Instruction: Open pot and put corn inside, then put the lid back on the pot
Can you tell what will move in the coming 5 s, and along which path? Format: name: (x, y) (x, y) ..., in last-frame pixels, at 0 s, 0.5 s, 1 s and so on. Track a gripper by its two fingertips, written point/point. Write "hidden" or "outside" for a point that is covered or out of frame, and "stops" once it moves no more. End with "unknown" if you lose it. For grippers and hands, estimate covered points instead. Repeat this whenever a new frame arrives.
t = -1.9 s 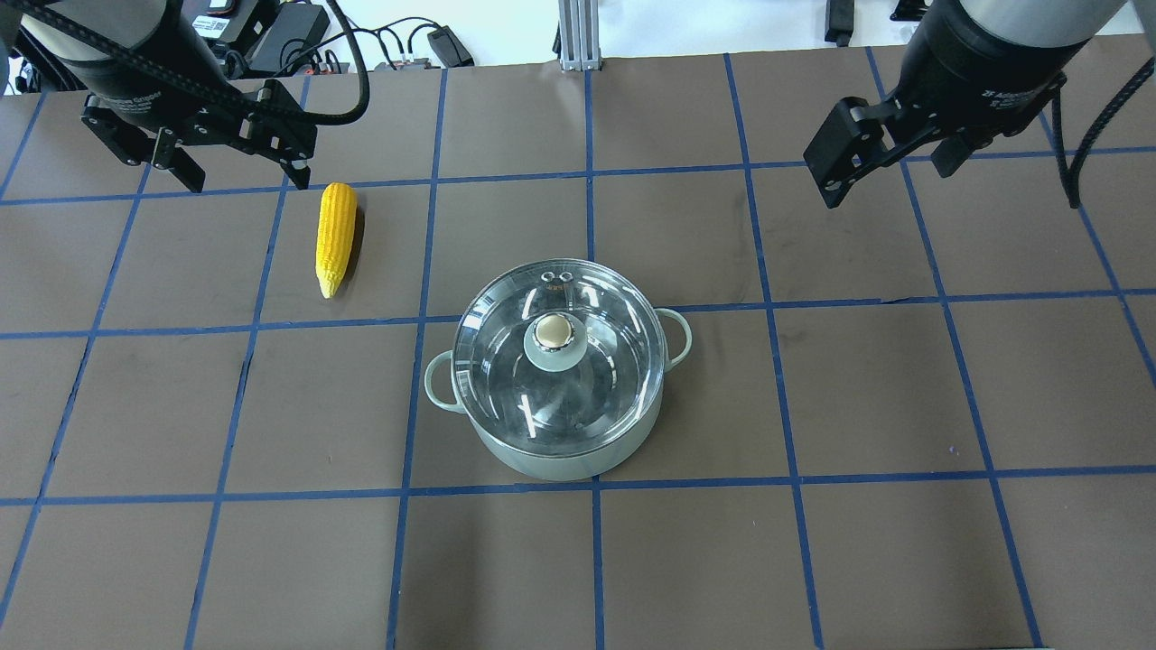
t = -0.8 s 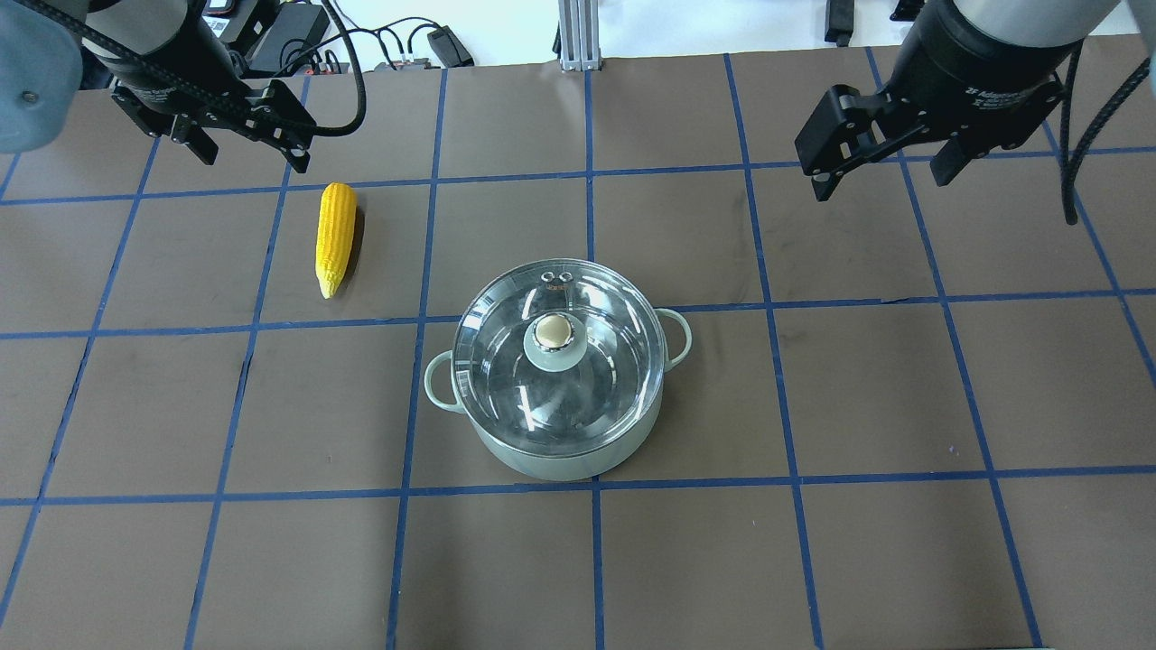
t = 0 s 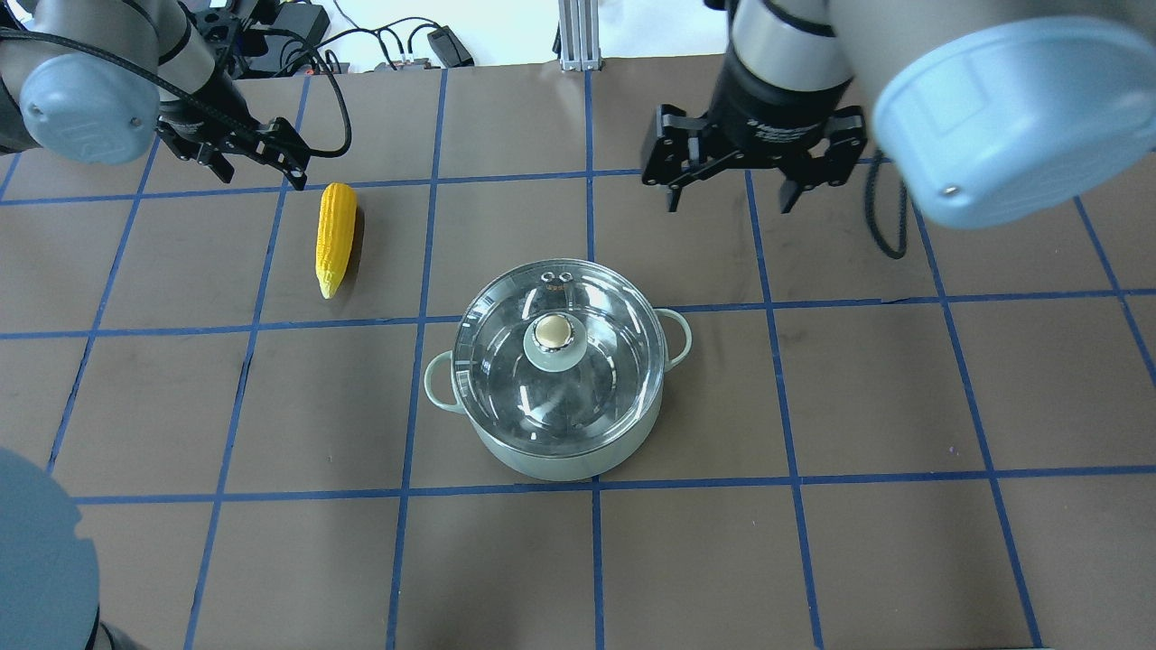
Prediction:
yellow corn cob: (336, 238) (336, 238) (336, 238) (333, 239) (316, 228) (296, 217) (275, 209) (306, 214) (360, 223) (413, 233) (502, 302)
glass lid with knob: (558, 358) (558, 358) (558, 358) (558, 358) (558, 358) (558, 358) (557, 358) (623, 324) (718, 275) (813, 227) (915, 214)
robot's left gripper: (264, 205)/(325, 209) (287, 231)/(344, 234) (300, 249)/(356, 246) (326, 256)/(353, 251) (308, 245)/(335, 239) (288, 232)/(311, 228) (270, 229)/(294, 224) (266, 235)/(291, 230) (292, 235)/(317, 229) (392, 244)/(418, 237) (502, 307)/(529, 302)
robot's right gripper: (545, 251)/(636, 255) (521, 311)/(603, 317) (518, 327)/(599, 333) (521, 336)/(601, 339) (520, 339)/(600, 339) (529, 344)/(593, 342) (539, 344)/(581, 343) (528, 338)/(571, 337) (564, 282)/(610, 282) (765, 205)/(814, 202) (914, 192)/(964, 185)

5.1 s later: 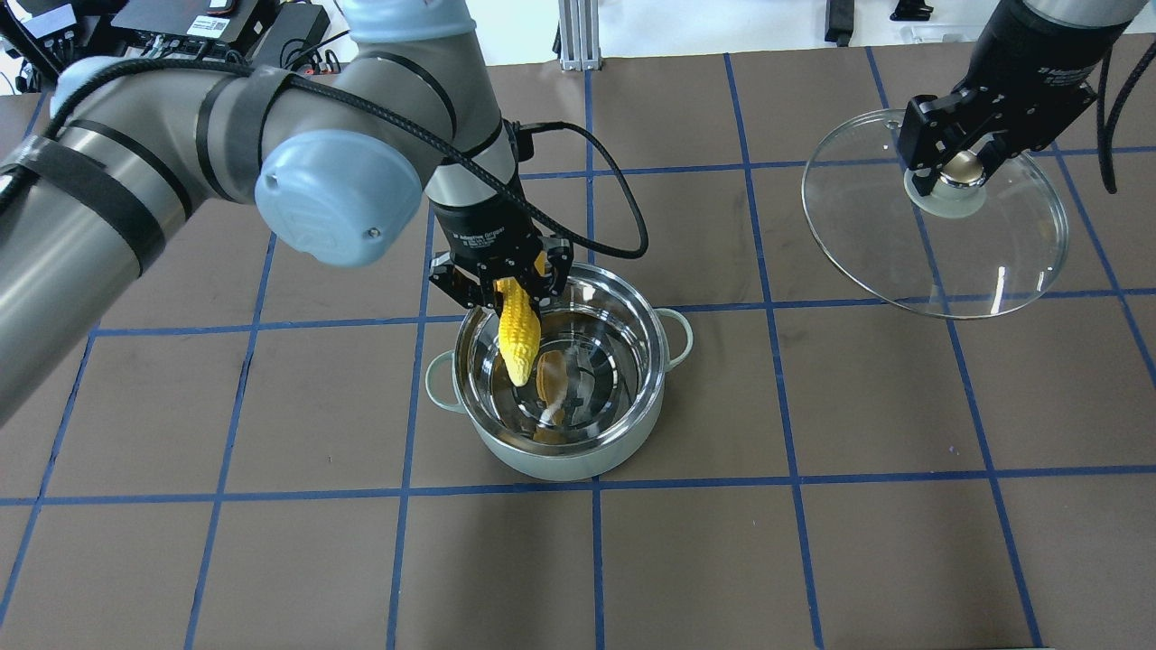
yellow corn cob: (520, 318) (532, 357) (539, 369) stops
glass lid with knob: (934, 213) (940, 218) (939, 218) (938, 218) (919, 217) (823, 235) (694, 283) (560, 334) (546, 348) (548, 353) (551, 357)
robot's left gripper: (511, 326)/(538, 322) (524, 363)/(550, 360) (529, 370)/(559, 365) (506, 367)/(579, 354) (448, 292)/(526, 280) (306, 206)/(386, 207) (186, 178)/(274, 182) (184, 183)/(276, 179) (198, 194)/(292, 192) (206, 196)/(299, 195) (220, 205)/(312, 205)
robot's right gripper: (922, 193)/(972, 185) (929, 197)/(979, 190) (927, 198)/(976, 191) (926, 197)/(976, 190) (913, 195)/(962, 189) (793, 216)/(844, 212) (622, 268)/(671, 265) (539, 312)/(584, 311) (522, 328)/(566, 328) (526, 336)/(569, 336) (528, 340)/(571, 340)

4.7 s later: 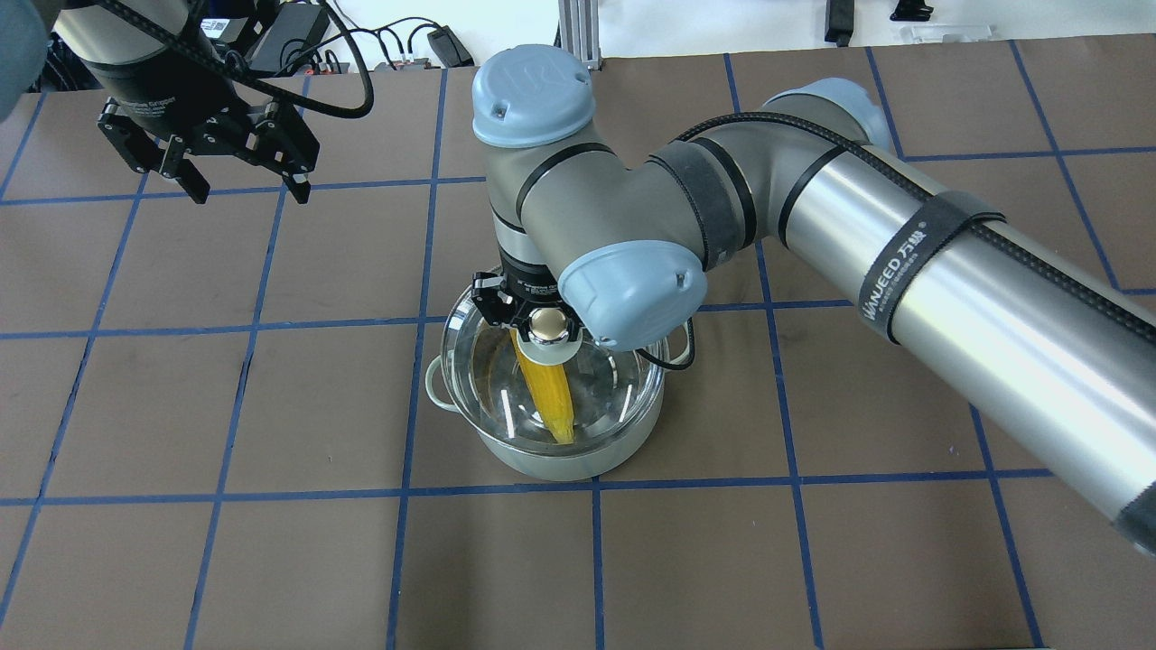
robot's left gripper: (210, 198)/(303, 197) (228, 209)/(319, 209) (229, 209)/(320, 210) (230, 210)/(321, 209) (231, 216)/(323, 209) (232, 217)/(324, 209) (233, 217)/(324, 209) (233, 217)/(325, 209) (235, 220)/(326, 212) (238, 213)/(328, 203) (238, 212)/(329, 201)
robot's right gripper: (527, 338)/(570, 338) (530, 341)/(573, 341) (534, 345)/(577, 345) (533, 342)/(576, 342) (542, 335)/(584, 334) (532, 318)/(587, 318) (618, 231)/(705, 221) (796, 201)/(898, 171) (831, 203)/(934, 170) stops

